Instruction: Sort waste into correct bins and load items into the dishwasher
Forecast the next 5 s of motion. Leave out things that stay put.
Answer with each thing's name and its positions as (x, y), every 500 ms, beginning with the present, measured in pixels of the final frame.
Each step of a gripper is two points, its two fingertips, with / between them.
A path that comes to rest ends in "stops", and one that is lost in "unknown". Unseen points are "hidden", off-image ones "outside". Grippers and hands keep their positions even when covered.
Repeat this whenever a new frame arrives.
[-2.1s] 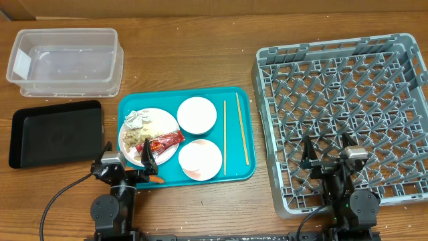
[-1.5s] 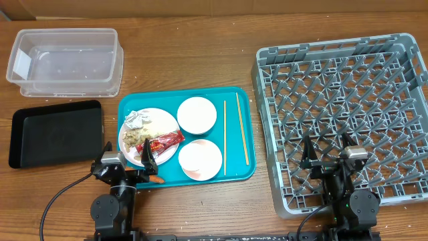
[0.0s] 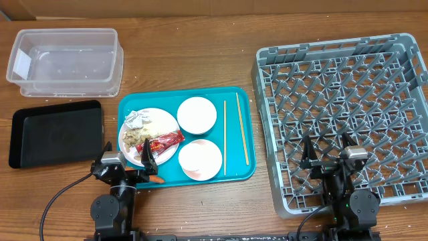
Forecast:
crumpled white napkin: (137, 119) (137, 119) (137, 119) (137, 119) hidden (132, 94) (113, 87) (94, 81) (79, 76) stops
robot's left gripper: (112, 143)/(146, 140) (111, 146)/(145, 141) (104, 121)/(140, 112) (108, 121)/(141, 110) (127, 122)/(137, 119) (118, 88)/(118, 88) (65, 55)/(77, 48) (125, 93)/(145, 88) (154, 135)/(178, 137) (158, 137)/(176, 139) (164, 141)/(169, 142)
robot's right gripper: (305, 138)/(341, 134) (306, 140)/(340, 137) (314, 124)/(352, 127) (305, 119)/(340, 124) stops

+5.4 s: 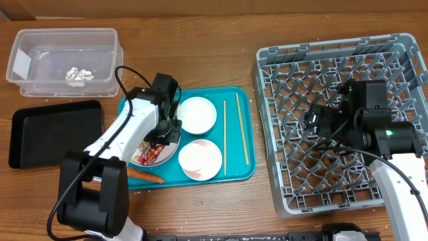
red wrapper: (156, 149) (115, 76) (102, 65) hidden (99, 64) stops
white cup: (193, 157) (193, 157) (193, 157) (193, 157) (193, 157) (193, 157) (194, 145) (224, 118) (255, 90) stops
robot's left gripper: (166, 142)/(166, 142) (110, 63)/(110, 63) (87, 45)/(104, 40) (158, 110)/(177, 107) (175, 154)/(194, 155) (180, 153)/(188, 154) (183, 149)/(183, 149) (230, 85)/(230, 85) (243, 90)/(243, 90) (244, 91)/(244, 91) (246, 93)/(247, 93)
robot's right gripper: (305, 121)/(339, 126) (305, 121)/(339, 126) (305, 121)/(339, 127) (305, 121)/(339, 127) (305, 123)/(340, 129) (305, 126)/(340, 132) (305, 126)/(340, 132) (270, 99)/(292, 93) (263, 108)/(266, 88) (264, 104)/(266, 87) (264, 102)/(266, 87)

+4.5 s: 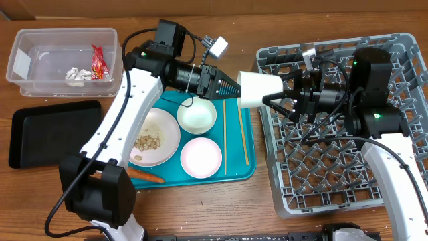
white cup: (260, 90) (258, 90) (289, 94) (367, 122) (401, 149) (395, 154) stops
robot's left gripper: (245, 92)/(245, 92) (245, 94)/(247, 93) (185, 89)/(197, 84) (154, 98)/(168, 95) (152, 98)/(167, 95) (152, 98)/(167, 95) (151, 99)/(167, 95) (145, 107)/(163, 104) (135, 114)/(154, 111) (130, 116)/(150, 112) (130, 116)/(150, 112)
robot's right gripper: (264, 104)/(266, 87) (264, 101)/(266, 87) (271, 95)/(284, 92) (357, 109)/(376, 120) (403, 139)/(421, 157) (397, 141)/(417, 163) (390, 134)/(416, 163) (340, 95)/(365, 112) (229, 124)/(256, 118) (211, 156)/(226, 151) (221, 151)/(222, 151)

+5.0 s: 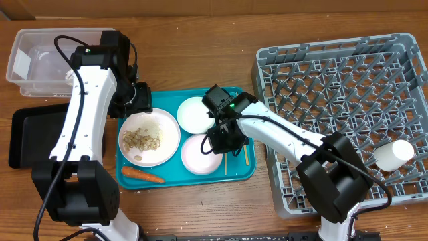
white cup: (394, 155) (394, 155) (394, 155) (394, 155) (394, 155) (398, 150) (400, 148) hidden (400, 148) stops
small pink bowl: (201, 154) (209, 143) (266, 75) (388, 28) hidden (346, 65) (345, 69) (347, 70) stops
robot's left gripper: (130, 116)/(150, 112) (130, 116)/(150, 112) (130, 116)/(150, 112) (130, 114)/(150, 109) (130, 114)/(150, 108) (130, 114)/(150, 108) (130, 114)/(150, 108) (130, 112)/(150, 106) stops
robot's right gripper: (221, 151)/(222, 151) (230, 138)/(231, 138) (304, 73)/(304, 73) (421, 40)/(421, 40) (427, 70)/(427, 70) (395, 78)/(399, 78) (359, 81)/(371, 81) (324, 73)/(327, 73) (263, 90)/(266, 89) (259, 105)/(261, 104) (257, 103)/(259, 103)

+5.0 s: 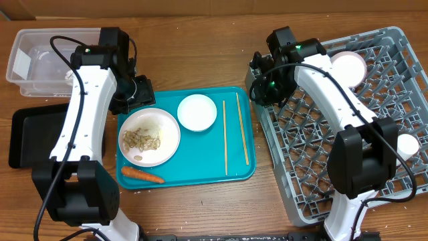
white bowl: (197, 112) (197, 112) (197, 112) (197, 113) (197, 115) (209, 108) (268, 59) (337, 58) (337, 64) (329, 70) (311, 79)
robot's left gripper: (131, 110)/(152, 103) (131, 110)/(152, 103) (131, 110)/(152, 103) (127, 113)/(148, 106) (115, 117)/(137, 108) stops
robot's right gripper: (257, 103)/(259, 103) (256, 91)/(258, 90) (255, 82)/(260, 80) (228, 88)/(242, 84) (210, 113)/(220, 110) (219, 118)/(219, 118) (310, 56)/(310, 56) (369, 57)/(369, 57) (364, 86)/(364, 86) (335, 94)/(340, 94) (303, 109)/(315, 111)

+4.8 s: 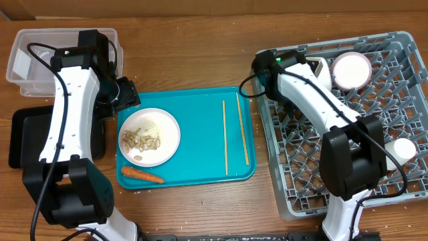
white bowl: (316, 75) (302, 85) (290, 94) (291, 92) (292, 91) (292, 91) (292, 91) (292, 93) hidden hidden (291, 94)
wooden chopstick: (225, 138) (225, 138) (225, 138) (225, 138) (225, 138) (233, 138) (235, 139) (271, 124) hidden hidden hidden
robot's right gripper: (312, 103)/(322, 104) (295, 112)/(311, 113) (264, 67)/(297, 70) (216, 109)/(242, 106) (219, 134)/(238, 132) (230, 137)/(235, 136) (235, 136)/(235, 136) (272, 112)/(272, 112) (280, 128)/(280, 128) (275, 126)/(287, 123) (242, 99)/(257, 95)

